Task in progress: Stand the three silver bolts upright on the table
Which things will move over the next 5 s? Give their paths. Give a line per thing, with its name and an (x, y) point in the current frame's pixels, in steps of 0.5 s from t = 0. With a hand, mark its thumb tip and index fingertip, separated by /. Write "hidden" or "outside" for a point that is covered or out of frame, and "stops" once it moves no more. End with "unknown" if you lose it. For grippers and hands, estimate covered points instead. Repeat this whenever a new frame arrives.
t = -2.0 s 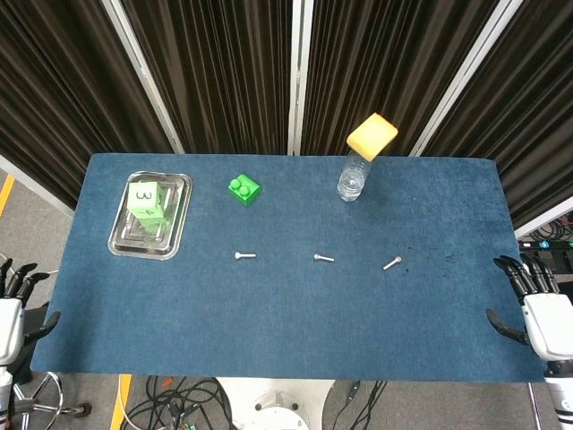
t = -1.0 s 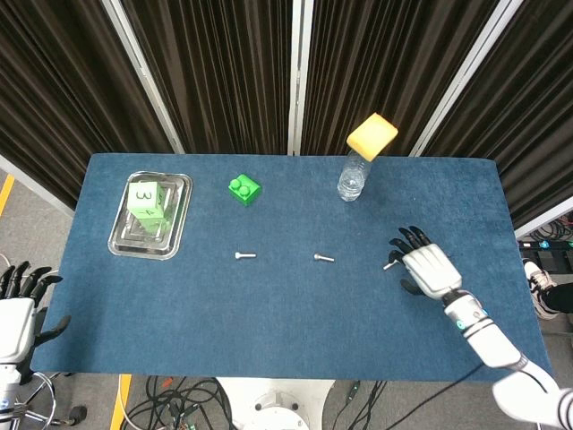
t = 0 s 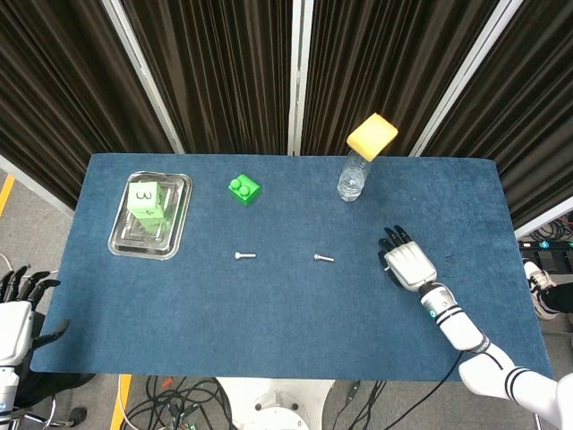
silver bolt: (392, 263) (397, 259) (401, 255) stops
left robot hand: (68, 321)/(60, 283) (69, 321)/(61, 283) (70, 322)/(63, 284) (71, 322)/(64, 284) (71, 320)/(65, 281) (81, 313)/(78, 274) (82, 315)/(78, 274) (80, 317)/(75, 278) stops
right robot hand: (388, 270)/(381, 261) (392, 264)/(389, 254) (399, 259)/(396, 251) (402, 255)/(399, 248) (403, 254)/(397, 239) (387, 263)/(380, 242) (349, 264)/(345, 249) (332, 263)/(330, 253) (332, 262)/(329, 254) (339, 255)/(335, 247) (342, 251)/(332, 241)

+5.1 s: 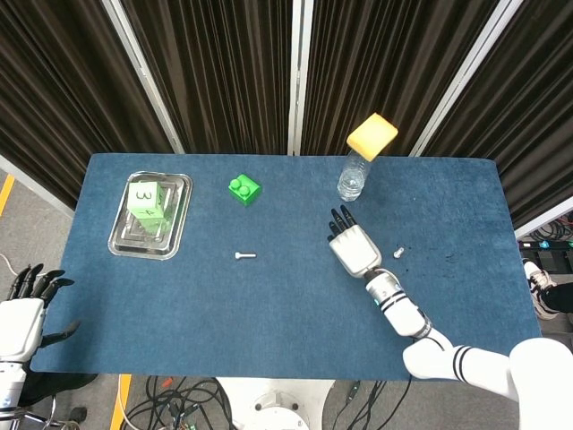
left robot hand: (79, 322)/(73, 282) (79, 322)/(74, 282) (85, 313)/(83, 272) (143, 287)/(150, 249) (214, 267)/(226, 236) (241, 262)/(251, 237) (246, 262)/(254, 240) (249, 261)/(256, 247) (250, 260)/(255, 249) (249, 258)/(254, 247) (244, 256)/(249, 245)
right robot hand: (342, 250)/(330, 240) (345, 251)/(333, 241) (350, 252)/(337, 233) (409, 261)/(402, 229) (459, 272)/(458, 236) (468, 276)/(469, 240) (470, 277)/(471, 241) stops

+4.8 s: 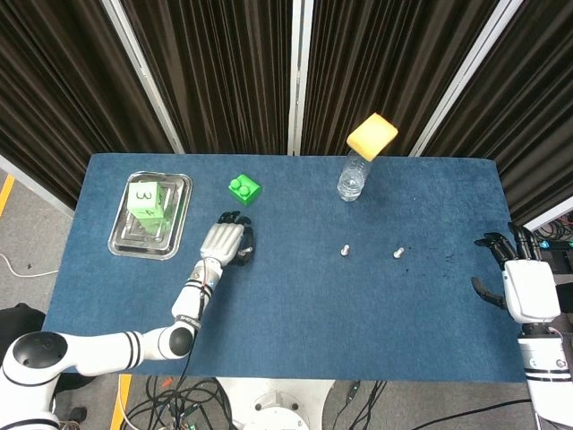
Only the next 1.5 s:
left robot hand: (246, 257)/(252, 246) (241, 254)/(245, 244) (239, 255)/(243, 245) (239, 256)/(244, 228)

